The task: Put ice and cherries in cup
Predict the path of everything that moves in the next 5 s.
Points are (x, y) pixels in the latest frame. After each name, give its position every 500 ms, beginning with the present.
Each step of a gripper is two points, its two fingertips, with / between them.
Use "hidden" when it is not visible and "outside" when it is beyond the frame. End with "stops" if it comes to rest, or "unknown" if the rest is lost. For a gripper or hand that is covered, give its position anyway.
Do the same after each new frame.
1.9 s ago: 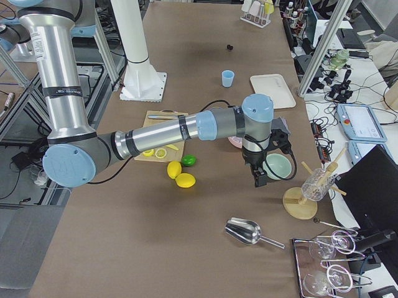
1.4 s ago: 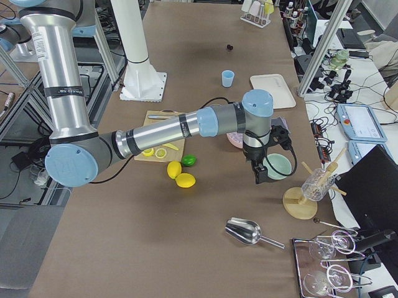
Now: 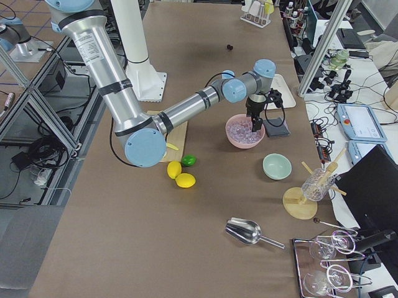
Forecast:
clear ice cube: (250, 135) (250, 135) (250, 135) (250, 135) (250, 135) (251, 133) (252, 131) (254, 129) (249, 111) (243, 91) (237, 70)
robot's right gripper: (248, 117)/(254, 131) (250, 123)/(257, 136) (249, 122)/(255, 135) (246, 121)/(252, 134) (243, 123)/(248, 135) (244, 128)/(249, 138) (247, 128)/(250, 135) (251, 123)/(254, 130) (253, 102)/(255, 109) (245, 73)/(246, 79) (236, 63)/(237, 68)

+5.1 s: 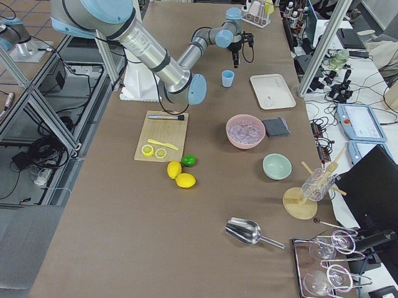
robot's left gripper: (249, 2)/(245, 9) (249, 2)/(245, 9) (250, 3)/(245, 9) (249, 3)/(245, 9) (249, 3)/(245, 9) (248, 8)/(244, 14) (245, 9)/(241, 15) (240, 6)/(236, 12) (239, 6)/(235, 11) (241, 7)/(237, 12) (247, 7)/(242, 12)
robot's right gripper: (235, 62)/(236, 68) (230, 67)/(231, 72) (227, 70)/(228, 75) (230, 66)/(231, 75) (243, 61)/(245, 72) (247, 95)/(251, 107) (246, 109)/(251, 123) (245, 104)/(251, 118) (245, 110)/(250, 122) (244, 119)/(249, 132) (247, 123)/(252, 136)

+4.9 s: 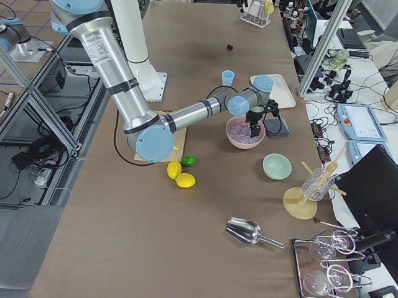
clear ice cube: (248, 133) (248, 133) (248, 133) (248, 133) (248, 133) (249, 132) (250, 130) (250, 119) (248, 98) (240, 86) (233, 75)
robot's left gripper: (246, 7)/(242, 12) (248, 9)/(244, 15) (248, 11)/(244, 16) (247, 11)/(243, 16) (247, 11)/(243, 16) (247, 11)/(243, 17) (246, 12)/(242, 17) (246, 13)/(241, 18) (245, 19)/(240, 24) (246, 23)/(242, 29) (246, 25)/(241, 30)
robot's right gripper: (247, 123)/(252, 136) (244, 123)/(249, 136) (243, 122)/(248, 134) (244, 124)/(248, 132) (244, 125)/(248, 134) (244, 127)/(248, 135) (245, 127)/(247, 132) (249, 117)/(251, 122) (246, 87)/(248, 92) (239, 71)/(239, 75) (233, 69)/(233, 73)

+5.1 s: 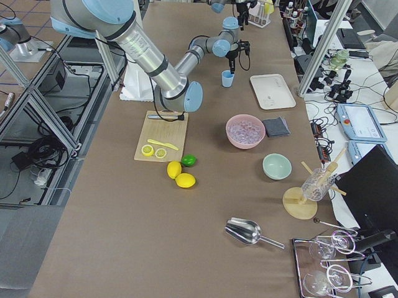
dark cherries: hidden hidden hidden hidden (229, 47) (230, 49) (231, 50) (231, 51) (232, 52) (228, 59) (224, 68)
robot's left gripper: (246, 25)/(241, 30) (245, 25)/(241, 30) (242, 29)/(238, 34) (236, 38)/(231, 43) (233, 42)/(229, 47) (231, 46)/(228, 50) (230, 49)/(229, 52) (230, 49)/(229, 50) (231, 50)/(231, 50) (226, 58)/(225, 59) (223, 66)/(222, 67)
robot's right gripper: (232, 69)/(232, 73) (229, 69)/(230, 73) (229, 65)/(230, 74) (241, 67)/(243, 78) (248, 98)/(254, 112) (243, 123)/(251, 138) (242, 128)/(250, 143) (242, 130)/(250, 145) (240, 136)/(250, 150) (238, 153)/(248, 170) (230, 168)/(239, 187)

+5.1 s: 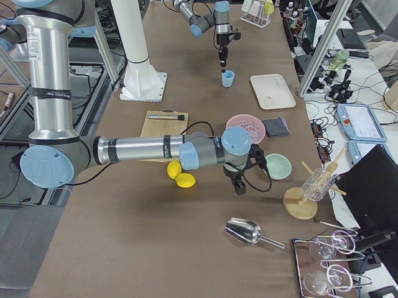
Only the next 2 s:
robot's left gripper: (223, 67)/(222, 68) (225, 67)/(225, 68) (227, 67)/(226, 69) (235, 56)/(231, 60) (245, 24)/(241, 28)

